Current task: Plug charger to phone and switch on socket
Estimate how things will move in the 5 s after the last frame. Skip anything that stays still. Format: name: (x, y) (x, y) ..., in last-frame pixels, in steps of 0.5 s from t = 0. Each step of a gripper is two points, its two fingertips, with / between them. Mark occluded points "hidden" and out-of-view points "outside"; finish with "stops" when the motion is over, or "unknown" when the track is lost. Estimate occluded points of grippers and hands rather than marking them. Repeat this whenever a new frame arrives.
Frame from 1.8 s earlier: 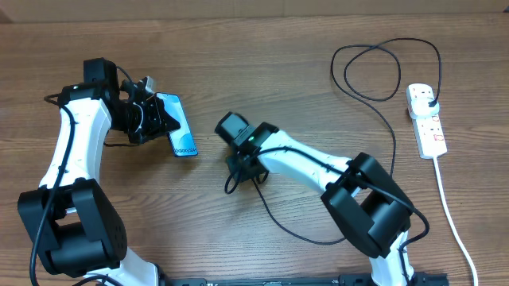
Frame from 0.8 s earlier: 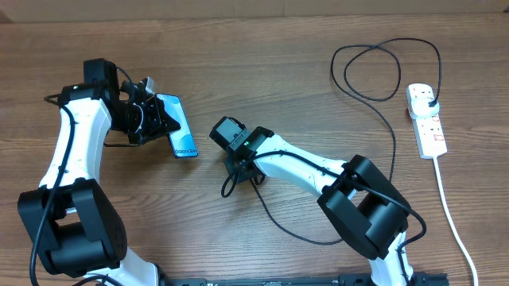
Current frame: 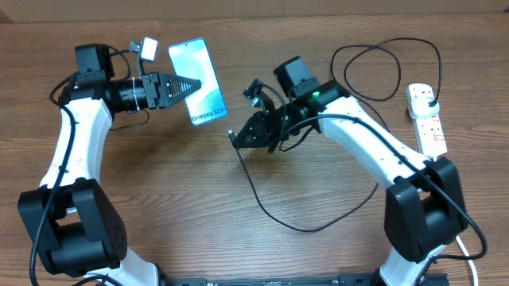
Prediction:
robot's right gripper: (236, 145)/(236, 145) (230, 146)/(230, 146) (220, 135)/(220, 135) (218, 134)/(218, 134) (221, 131)/(221, 131) (220, 128)/(220, 128) stops

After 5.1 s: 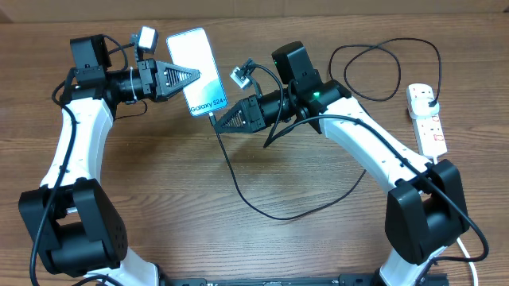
Galaxy smartphone: (196, 71) (196, 71) (196, 71) (196, 71) (197, 71) (202, 75) (221, 105) (241, 135) (243, 138) (238, 140) (234, 143)
robot's left gripper: (198, 74)/(198, 74) (198, 74)/(198, 74) (198, 74)/(198, 74) (198, 74)/(198, 74) (198, 74)/(198, 74) (204, 78)/(204, 77) (209, 114)/(209, 114) (242, 139)/(243, 138) (231, 146)/(249, 135) (218, 147)/(234, 141) (214, 148)/(230, 142)
robot's right gripper: (218, 128)/(218, 128) (219, 127)/(219, 127) (218, 127)/(218, 127) (218, 126)/(218, 126) (216, 122)/(216, 122) (218, 115)/(226, 117) (255, 120)/(283, 132) (277, 131)/(310, 142) (286, 135)/(321, 145) (290, 137)/(326, 147) (291, 137)/(326, 147)

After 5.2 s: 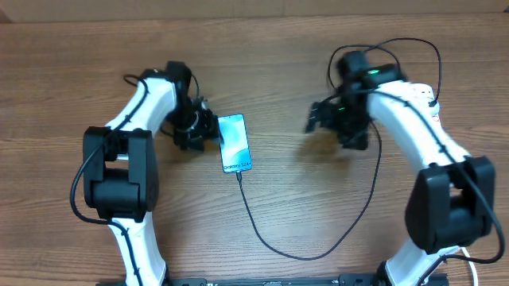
robot's left gripper: (203, 149)/(222, 141) (154, 78)/(195, 69) (141, 74)/(185, 65) stops
robot's right gripper: (310, 132)/(345, 145) (388, 108)/(419, 132) (462, 90)/(495, 117) (454, 112)/(485, 136) (442, 113)/(471, 137) (439, 117)/(468, 141) (438, 118)/(466, 142) (436, 119)/(463, 144) (433, 123)/(459, 149) (462, 110)/(492, 145) (395, 119)/(434, 141)

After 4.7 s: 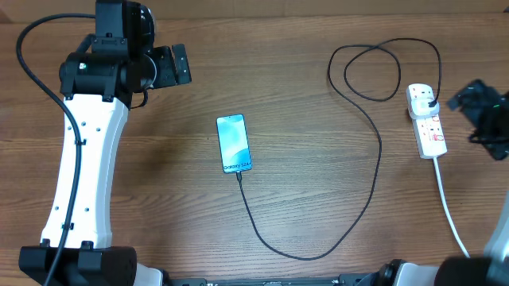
robot's right gripper: (448, 104)/(481, 138) (381, 140)/(422, 157) (379, 150)/(420, 167) (376, 145)/(418, 160) (353, 159)/(392, 153) (349, 165)/(390, 152) (351, 164)/(391, 156) (355, 162)/(397, 156) stops

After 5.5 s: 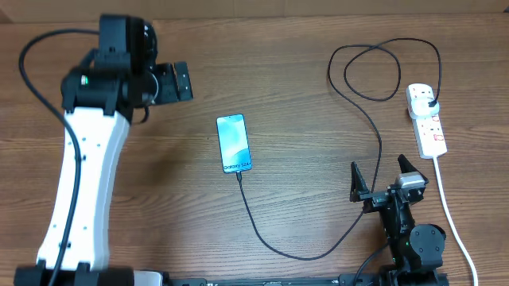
robot's left gripper: (142, 92)/(186, 84) (139, 166)/(182, 159) (147, 166)/(188, 168) (150, 164)/(192, 171) (133, 168)/(176, 167) (126, 170)/(169, 166) stops

